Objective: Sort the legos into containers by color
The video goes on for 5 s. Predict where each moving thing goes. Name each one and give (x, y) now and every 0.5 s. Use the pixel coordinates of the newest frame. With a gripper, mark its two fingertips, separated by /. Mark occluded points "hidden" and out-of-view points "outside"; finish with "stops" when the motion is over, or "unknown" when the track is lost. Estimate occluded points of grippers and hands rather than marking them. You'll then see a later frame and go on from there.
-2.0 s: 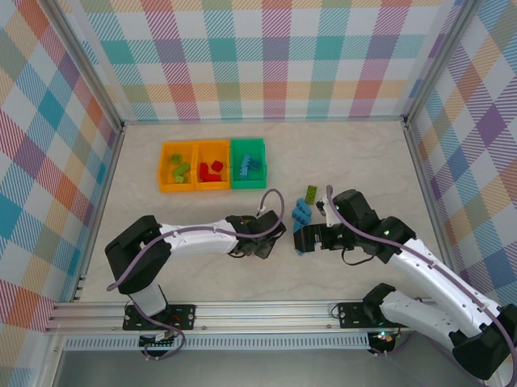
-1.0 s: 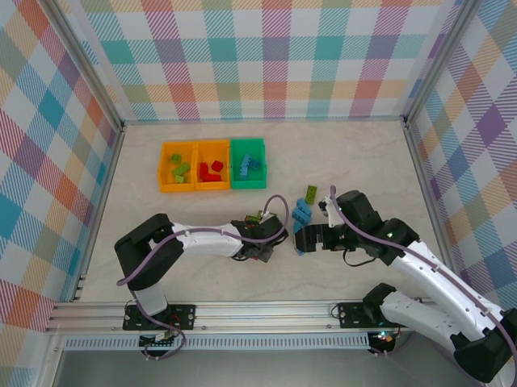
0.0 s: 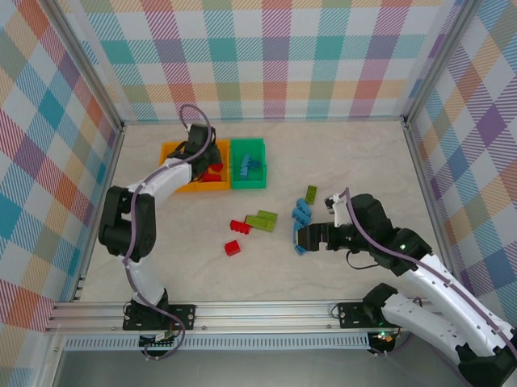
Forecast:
blue lego brick: (301, 248) (303, 248) (303, 248) hidden hidden hidden hidden (239, 159) stops
square red lego brick: (232, 248) (232, 248) (232, 248) hidden (232, 248) (232, 248) (232, 248) (232, 248) hidden hidden (240, 239)
long red lego brick: (240, 227) (240, 227) (240, 227) (240, 227) (240, 227) (240, 227) (240, 227) (240, 227) hidden hidden (243, 213)
robot's left gripper: (205, 153)/(212, 151) (210, 143)/(227, 143) (231, 216)/(242, 249) (232, 240)/(233, 273) (227, 231)/(230, 265) (212, 208)/(228, 238) (208, 206)/(225, 234) (200, 199)/(226, 217) (214, 243)/(239, 237) (220, 252)/(241, 246) (228, 232)/(232, 231)
robot's right gripper: (297, 235)/(320, 232) (306, 233)/(333, 235) (300, 249)/(327, 245) (296, 249)/(311, 244) (287, 225)/(303, 220) (238, 167)/(252, 160) (232, 154)/(253, 143) (250, 178)/(275, 166) (284, 238)/(305, 229) stops

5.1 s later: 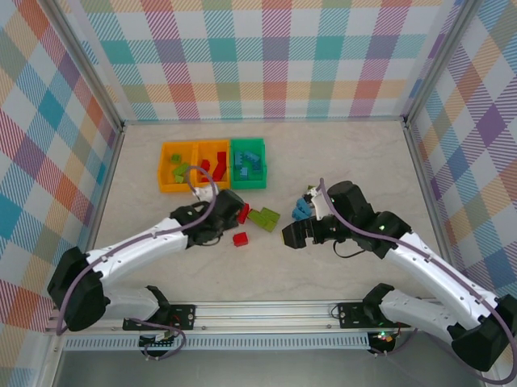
square red lego brick: (240, 239) (241, 240) (241, 241) (240, 241) hidden hidden hidden (211, 160) stops
robot's left gripper: (220, 216)/(225, 215) (214, 213)/(237, 208) (225, 240)/(249, 236) (232, 244)/(243, 242) (202, 184)/(214, 179) (200, 152)/(215, 146) (220, 176)/(238, 167) (244, 227)/(263, 217) (248, 223)/(263, 217) (249, 221)/(260, 217) (250, 214)/(257, 211)
robot's right gripper: (282, 235)/(303, 228) (284, 234)/(306, 229) (282, 235)/(304, 231) (282, 236)/(304, 233) (281, 235)/(301, 230) (285, 234)/(305, 230) (288, 230)/(312, 229) (291, 231)/(315, 230) stops

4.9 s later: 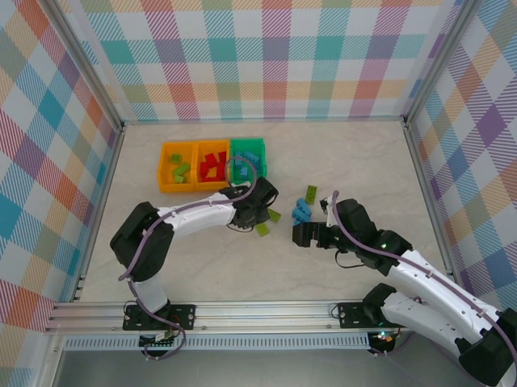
long red lego brick: hidden (243, 210) (243, 210) (243, 210) (243, 210) hidden hidden (215, 163) (207, 164) (208, 167) (209, 169)
robot's left gripper: (250, 218)/(258, 215) (207, 182)/(214, 178) (176, 162)/(185, 155) (176, 153)/(191, 145) (194, 195)/(218, 211) (204, 218)/(216, 247) (206, 218)/(217, 249) (188, 197)/(211, 222) (187, 195)/(211, 218) (176, 186)/(206, 197) (190, 209)/(216, 197)
robot's right gripper: (294, 231)/(318, 231) (281, 234)/(302, 232) (279, 230)/(300, 227) (278, 223)/(302, 221) (243, 211)/(265, 200) (234, 222)/(251, 203) (237, 215)/(246, 204) (216, 175)/(227, 163) (203, 169)/(219, 151) (243, 181)/(265, 160) (300, 229)/(326, 220)

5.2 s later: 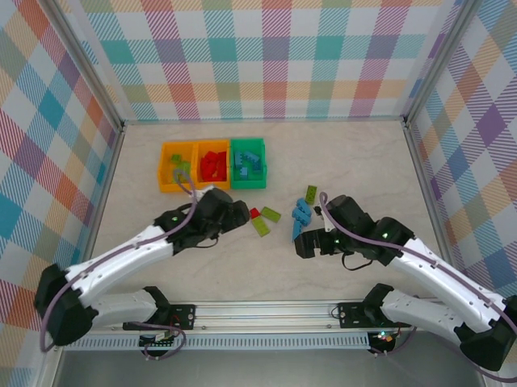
green lego brick: (260, 227) hidden hidden hidden hidden (176, 166) hidden (176, 168) stops
robot's left gripper: (217, 223)/(242, 212) (252, 231)/(272, 223) (254, 234)/(265, 230) (252, 215)/(260, 213) (186, 163)/(193, 159) (175, 155)/(188, 146) (228, 160)/(251, 172) (235, 221)/(239, 253) (232, 218)/(235, 252) (225, 207)/(233, 240) (223, 206)/(232, 239)
robot's right gripper: (299, 245)/(326, 239) (302, 247)/(329, 243) (304, 248)/(331, 244) (296, 239)/(322, 234) (299, 234)/(326, 229) (302, 234)/(330, 230) (292, 230)/(322, 230) (285, 230)/(305, 231) (291, 224)/(296, 224) (250, 160)/(256, 159) (241, 154)/(256, 149)

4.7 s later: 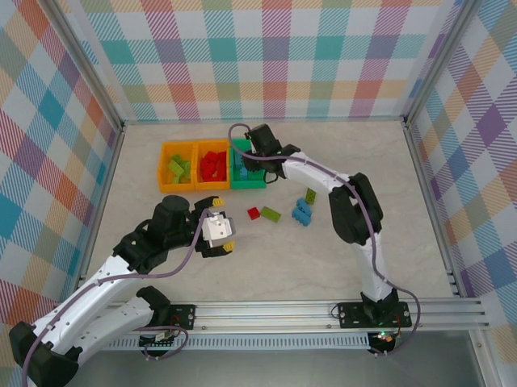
small red lego brick: (254, 213) (254, 213) (254, 213) (254, 213) (250, 216) (246, 219) hidden (206, 163) hidden hidden hidden
blue lego brick: (301, 217) (301, 217) (301, 217) (301, 217) (301, 217) (301, 217) (301, 217) (301, 217) (301, 217) (293, 201) (284, 181)
robot's left gripper: (225, 206)/(233, 240) (222, 202)/(234, 233) (214, 183)/(242, 191) (232, 215)/(252, 206) (242, 216)/(256, 209) (241, 217)/(248, 214) (203, 158)/(209, 153) (200, 156)/(212, 148) (217, 165)/(232, 173) (229, 213)/(234, 244) (227, 218)/(230, 253)
robot's right gripper: (248, 160)/(256, 157) (246, 156)/(266, 150) (288, 217)/(312, 207) (294, 236)/(318, 229) (295, 237)/(319, 232) (294, 237)/(318, 231) (294, 233)/(317, 228) (301, 227)/(328, 226) (299, 227)/(325, 224) (293, 221)/(306, 219) (296, 221)/(300, 220)

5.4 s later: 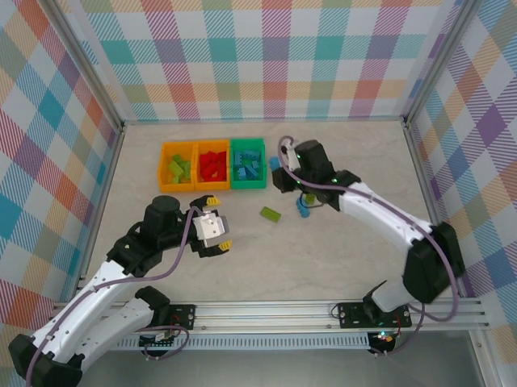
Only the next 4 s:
blue lego brick: (277, 165) (250, 162) (245, 171) stops
green lego brick: (271, 214) (271, 214) (271, 214) (271, 214) (271, 214) (269, 216) (267, 219) hidden (179, 164)
robot's left gripper: (221, 205)/(230, 239) (223, 204)/(233, 237) (210, 182)/(234, 203) (228, 201)/(249, 186) (261, 218)/(277, 200) (265, 222)/(273, 214) (257, 207)/(263, 202) (182, 151)/(188, 147) (170, 162)/(185, 153)
robot's right gripper: (275, 176)/(279, 175) (246, 162)/(254, 160) (261, 166)/(276, 160) (292, 231)/(315, 224) (297, 241)/(320, 234) (300, 240)/(324, 233) (298, 233)/(321, 227) (296, 226)/(319, 223) (297, 226)/(321, 224)

